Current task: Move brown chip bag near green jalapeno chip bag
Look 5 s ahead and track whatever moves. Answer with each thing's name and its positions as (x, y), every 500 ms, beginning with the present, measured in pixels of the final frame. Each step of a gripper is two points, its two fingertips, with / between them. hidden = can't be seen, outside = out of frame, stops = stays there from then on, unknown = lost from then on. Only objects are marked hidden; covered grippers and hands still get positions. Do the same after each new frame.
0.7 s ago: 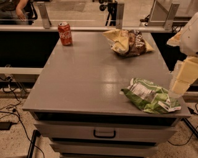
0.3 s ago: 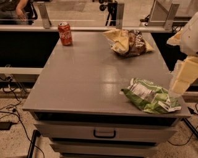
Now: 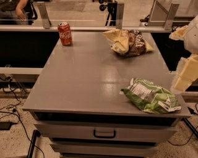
robot gripper: (175, 92)/(170, 37) (172, 70)/(168, 15) (170, 63)/(166, 8) (162, 57)/(164, 8) (157, 52)/(165, 6) (147, 51)/(157, 10) (138, 52)/(146, 15) (128, 55)/(134, 20) (122, 56)/(126, 26) (118, 55)/(122, 32) (118, 51)/(121, 35)

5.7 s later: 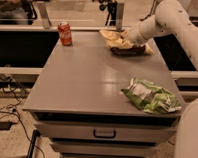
brown and yellow chip bag: (127, 43) (131, 38) (135, 33) (138, 36) (141, 39) (144, 42) (144, 45) (143, 48) (142, 49) (138, 56) (133, 62)
robot gripper: (119, 47)/(121, 36) (123, 39)/(123, 29) (126, 32)/(126, 22) (129, 35)/(129, 25) (133, 38)/(131, 28) (136, 41)/(133, 31) (136, 44)/(133, 34) (134, 47)/(131, 37) (133, 49)/(130, 39) (137, 53)/(130, 31) (141, 58)/(130, 23)

